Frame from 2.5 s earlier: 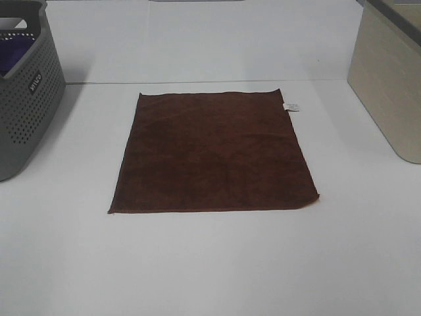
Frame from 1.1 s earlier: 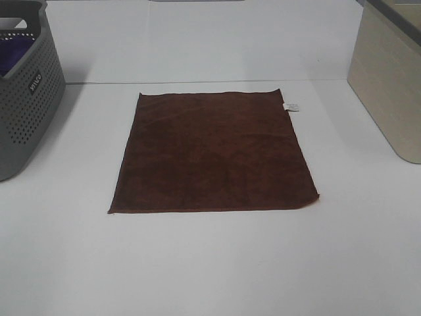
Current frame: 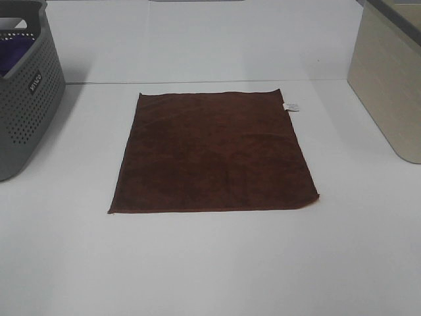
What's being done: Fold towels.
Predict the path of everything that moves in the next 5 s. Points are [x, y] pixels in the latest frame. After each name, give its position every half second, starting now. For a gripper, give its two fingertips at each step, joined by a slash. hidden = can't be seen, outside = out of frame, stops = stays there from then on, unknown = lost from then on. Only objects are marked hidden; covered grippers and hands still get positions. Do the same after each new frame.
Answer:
left gripper: outside outside outside outside outside outside outside [81, 157]/[51, 179] [118, 166]/[89, 190] [155, 168]/[128, 190] [152, 190]/[148, 196]
right gripper: outside outside outside outside outside outside [381, 116]/[414, 128] [322, 139]/[365, 151] [304, 157]/[337, 175] [291, 162]/[318, 181] [290, 182]/[303, 189]

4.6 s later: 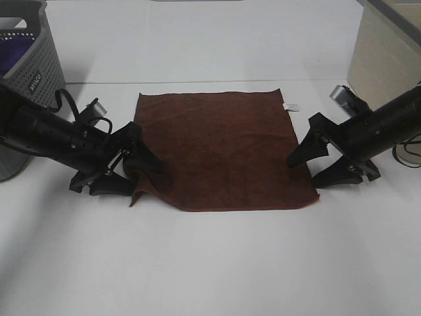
brown towel: [217, 153] [215, 155] [211, 165] [206, 187] [209, 163] [209, 155] [208, 156] [208, 157] [208, 157] [192, 157] [171, 152]
left gripper: [162, 169]/[136, 190] [149, 194]/[144, 201] [133, 215]/[128, 222] [118, 243]/[112, 250] [129, 160]/[124, 166] [139, 132]/[134, 136] [143, 137]/[134, 143] [144, 130]/[110, 142] [138, 142]/[106, 158] [118, 152]/[106, 159] [106, 129]/[102, 133]
right gripper: [288, 163]/[314, 182] [292, 185]/[304, 191] [300, 198]/[310, 203] [309, 209]/[318, 216] [296, 133]/[303, 138] [284, 118]/[290, 123] [281, 124]/[290, 132] [277, 119]/[307, 138] [286, 125]/[319, 143] stops

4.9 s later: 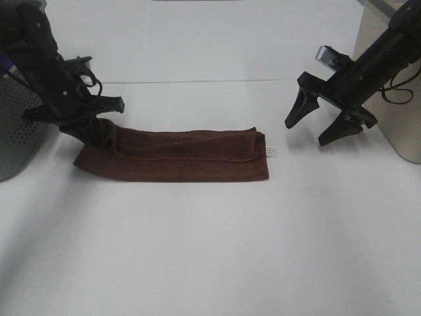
brown towel: [172, 155] [170, 145] [202, 149] [203, 150] stops
left gripper: [101, 141]/[97, 145] [126, 101]/[120, 105] [213, 111]/[208, 115] [194, 99]/[176, 106] [175, 88]/[144, 96] [162, 90]/[124, 98] [160, 91]/[123, 100] [146, 58]/[105, 67] [122, 1]/[76, 10] [28, 13]/[20, 28] outside
right gripper: [287, 125]/[320, 143] [287, 125]/[320, 143] [285, 125]/[318, 144] [239, 116]/[270, 136] [192, 106]/[221, 128] [183, 127]/[209, 151] [218, 128]/[243, 152] [253, 106]/[283, 126] [287, 66]/[327, 82] [340, 66]/[389, 80] outside

